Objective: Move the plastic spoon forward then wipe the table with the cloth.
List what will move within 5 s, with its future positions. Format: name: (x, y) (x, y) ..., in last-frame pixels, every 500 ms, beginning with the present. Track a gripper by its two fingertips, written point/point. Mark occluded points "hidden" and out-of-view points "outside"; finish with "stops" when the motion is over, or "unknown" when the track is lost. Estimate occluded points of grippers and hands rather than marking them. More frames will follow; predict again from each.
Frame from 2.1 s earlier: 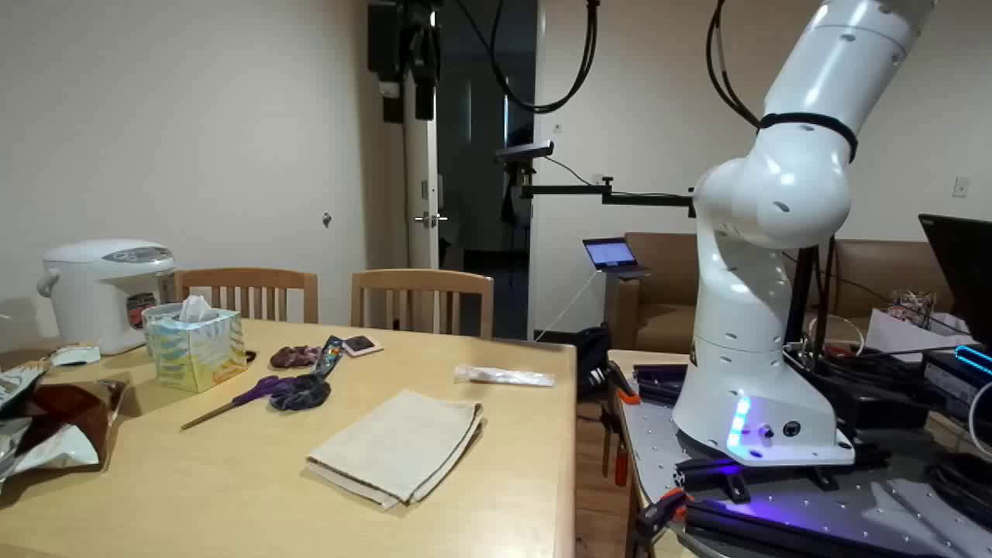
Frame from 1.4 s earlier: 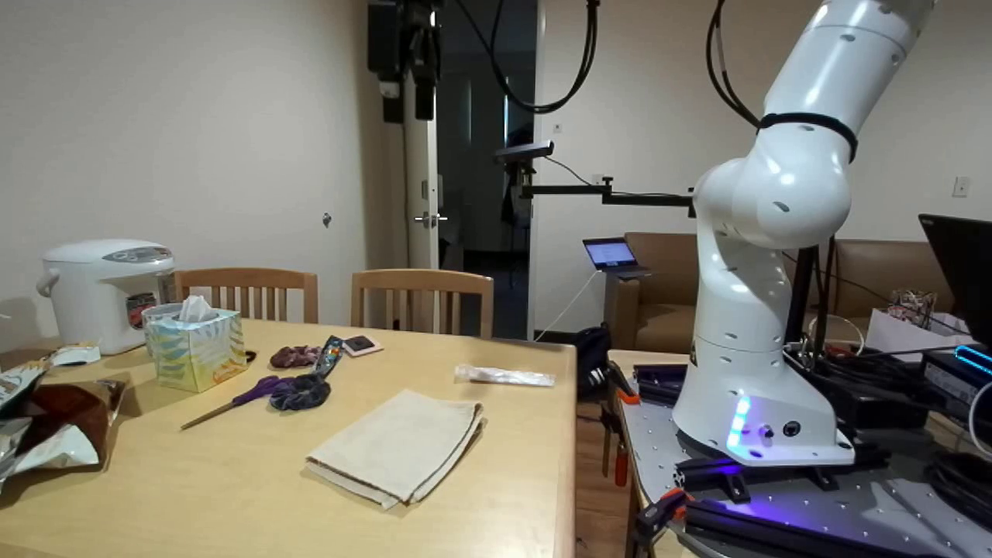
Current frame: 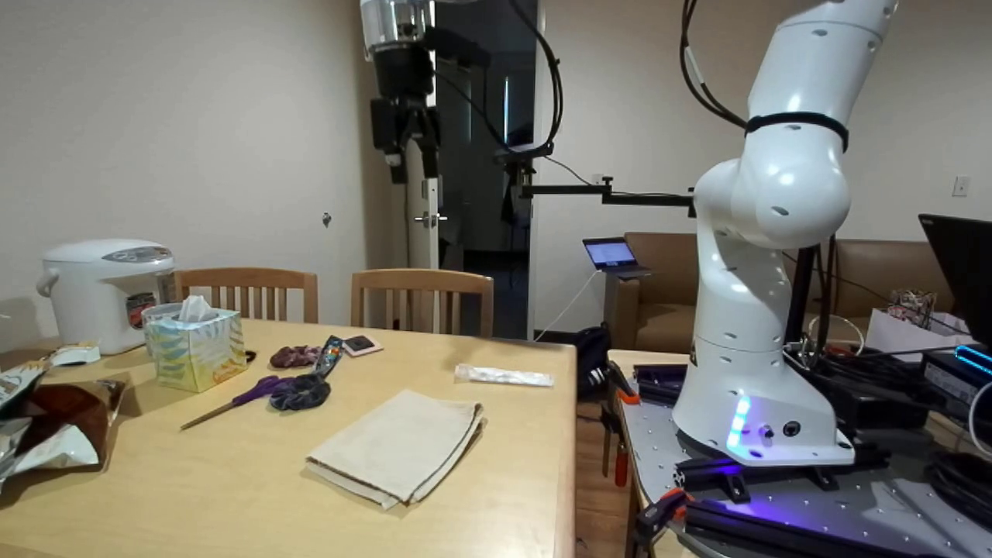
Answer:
gripper: (432, 178)/(402, 184) (448, 219)/(420, 225) (476, 242)/(450, 251) (457, 240)/(435, 255) (470, 268)/(447, 283) (490, 293)/(467, 309) (494, 317)/(472, 334) (492, 323)/(472, 341) (476, 326)/(462, 349) (487, 336)/(473, 356) (491, 342)/(478, 355)

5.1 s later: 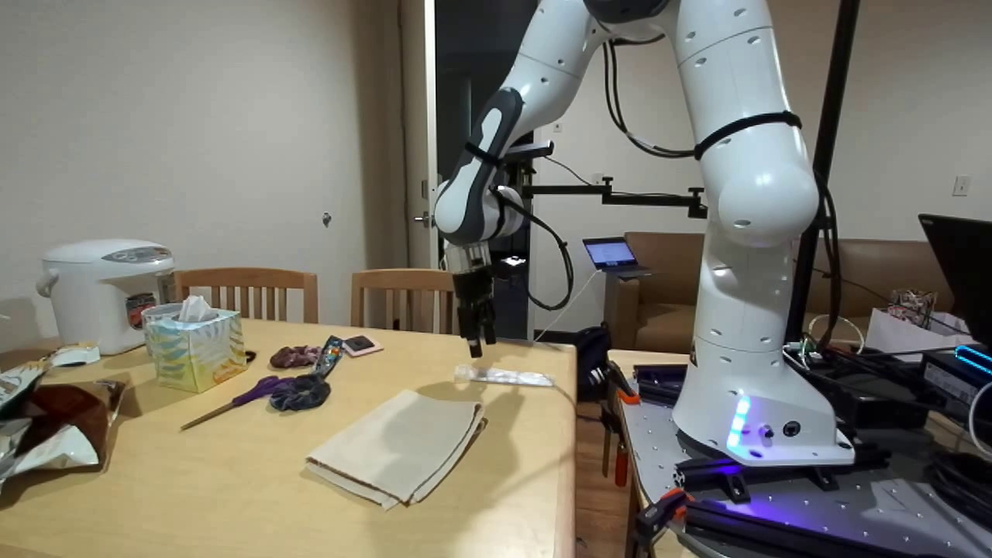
wrapped white plastic spoon: (504, 377) (504, 377) (504, 377) (501, 376) (496, 366) (480, 351) (457, 333) (434, 316) (416, 312) (409, 313) (405, 313)
gripper: (492, 344)/(478, 357) (498, 359)/(484, 374) (497, 373)/(486, 387) (492, 380)/(487, 386) (489, 377)/(487, 379) (479, 344)/(477, 346) (455, 320)/(452, 322) (427, 320)/(425, 323) (406, 317)/(404, 320) stops

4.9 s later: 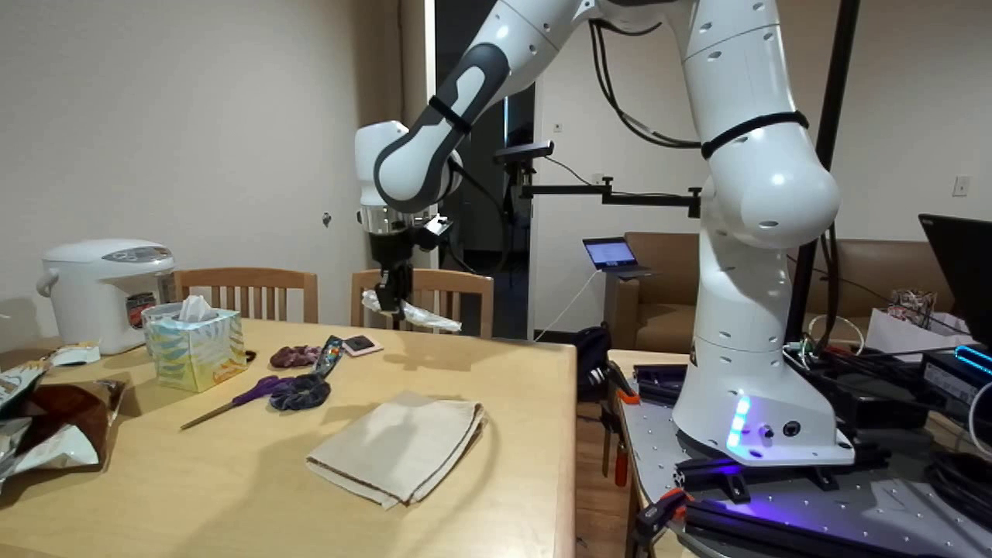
gripper: (402, 319)/(400, 322) (383, 318)/(381, 320) (396, 315)/(393, 318) (409, 314)/(407, 317) (406, 315)/(404, 318) (406, 315)/(404, 318) (386, 320)/(384, 323) (380, 330)/(379, 332) (403, 322)/(403, 325) (398, 314)/(399, 317) (399, 309)/(398, 312)

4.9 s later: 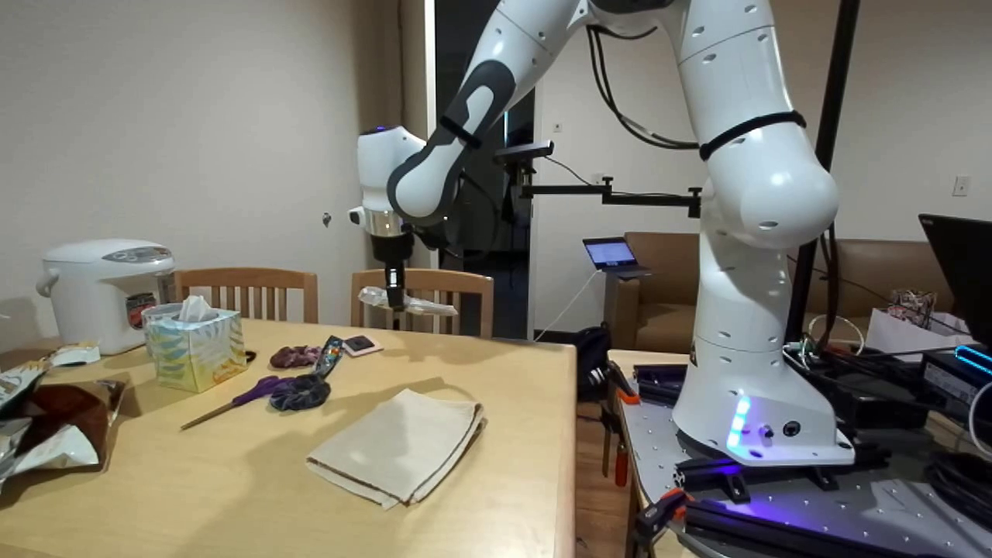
wrapped white plastic spoon: (408, 304) (406, 302) (406, 302) (394, 295) (378, 288) (332, 284) (294, 289) (280, 315) (274, 333) (274, 330) (273, 345)
gripper: (399, 310)/(399, 313) (398, 309)/(397, 312) (398, 309)/(397, 312) (399, 309)/(398, 313) (368, 289)/(367, 292) (314, 284)/(314, 287) (290, 295)/(291, 298) (277, 323)/(280, 326) (271, 342)/(274, 344) (272, 337)/(275, 339) (269, 328)/(282, 339)

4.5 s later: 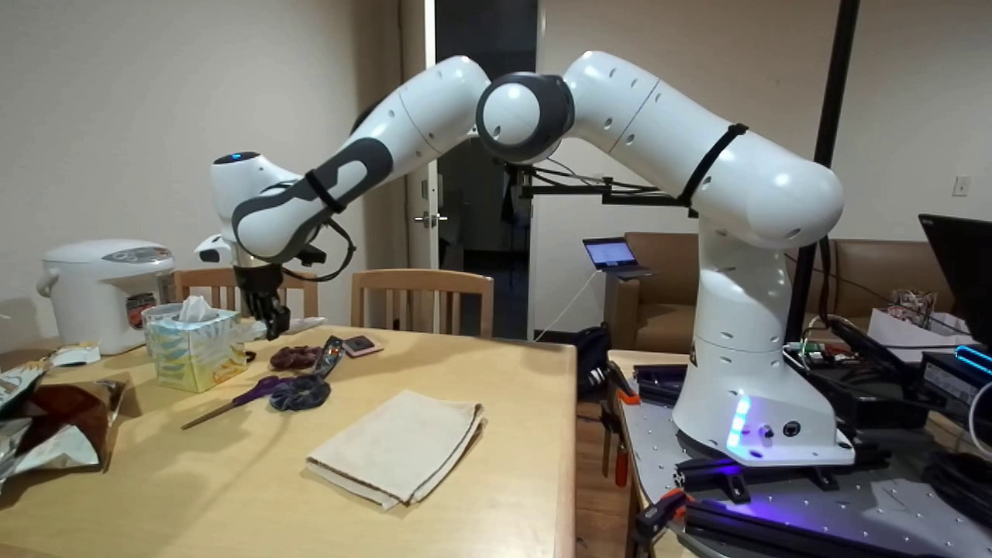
wrapped white plastic spoon: (274, 329) (273, 344) (271, 358) (270, 370) stops
blue snack wrapper: (329, 358) (335, 361) (342, 364) stops
gripper: (272, 337)/(275, 339) (270, 329)/(282, 339) (269, 312)/(285, 333) (284, 294)/(282, 320) (303, 295)/(287, 323) (304, 301)/(278, 329) (322, 322)/(298, 354) (346, 321)/(328, 355) (359, 327)/(346, 361) (357, 333)/(351, 366) (363, 344)/(368, 366)

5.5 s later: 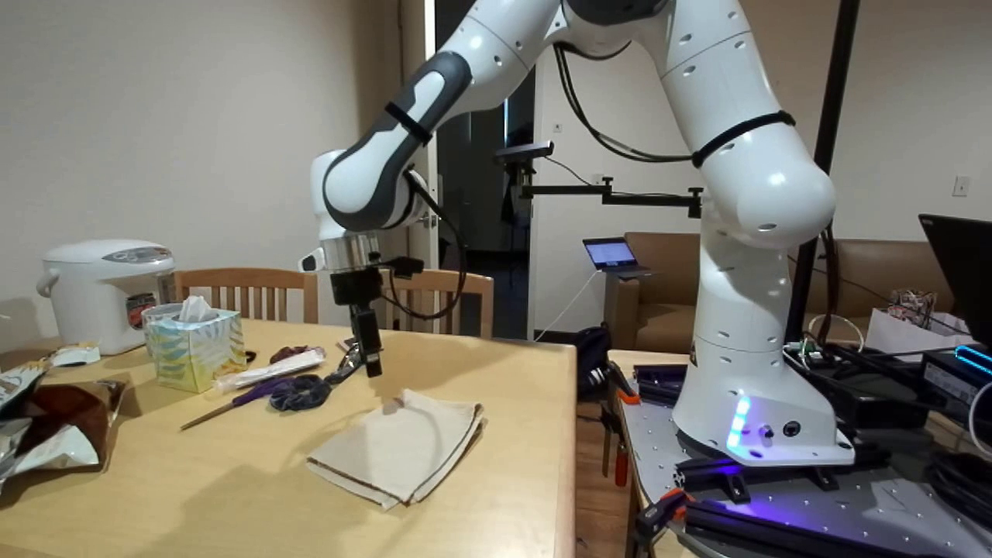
gripper: (369, 362)/(375, 375) (387, 385)/(392, 399) (395, 404)/(391, 425) (397, 420)/(380, 443) (385, 420)/(364, 451) (372, 423)/(358, 448) (357, 431)/(353, 439) (358, 427)/(351, 440) (359, 425)/(350, 441) (358, 419)/(340, 452) (353, 429)/(338, 456)

